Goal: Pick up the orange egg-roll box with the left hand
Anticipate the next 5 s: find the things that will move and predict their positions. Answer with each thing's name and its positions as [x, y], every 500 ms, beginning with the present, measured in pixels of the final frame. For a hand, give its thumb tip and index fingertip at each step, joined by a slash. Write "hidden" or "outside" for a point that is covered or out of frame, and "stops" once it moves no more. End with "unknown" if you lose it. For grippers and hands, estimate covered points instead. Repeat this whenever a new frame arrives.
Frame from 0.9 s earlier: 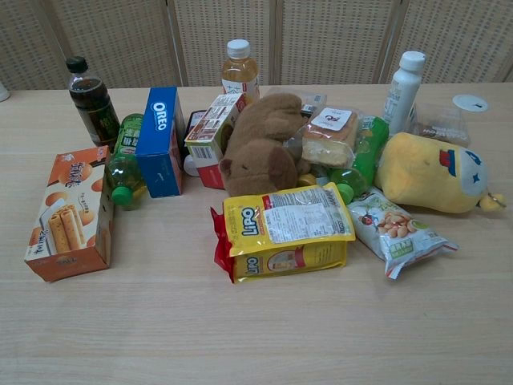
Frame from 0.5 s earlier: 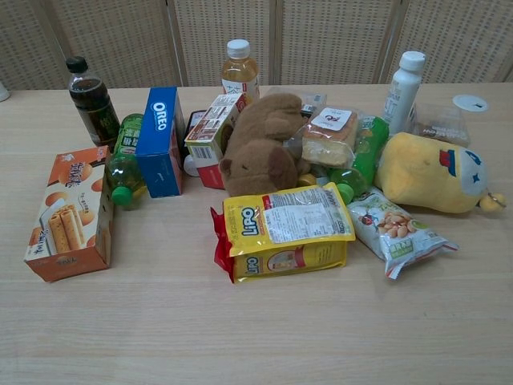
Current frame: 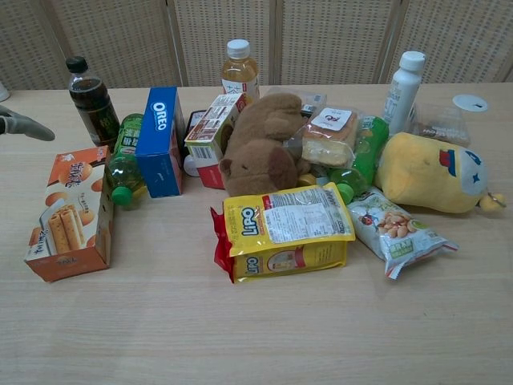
orange egg-roll box: [71, 213] [71, 213] [75, 213] [80, 213] [84, 214] [83, 214] [86, 217] [83, 223] [75, 207] [62, 126] [32, 10]
left robot hand: [0, 207]/[54, 137] [1, 254]/[89, 183] [42, 250]/[118, 183] [84, 240]/[155, 172] [58, 255]/[129, 181] [45, 254]/[108, 178] [54, 255]/[116, 180] [69, 257]/[120, 190] [80, 235]/[112, 178] [67, 156]/[95, 99] [22, 42]/[50, 0]

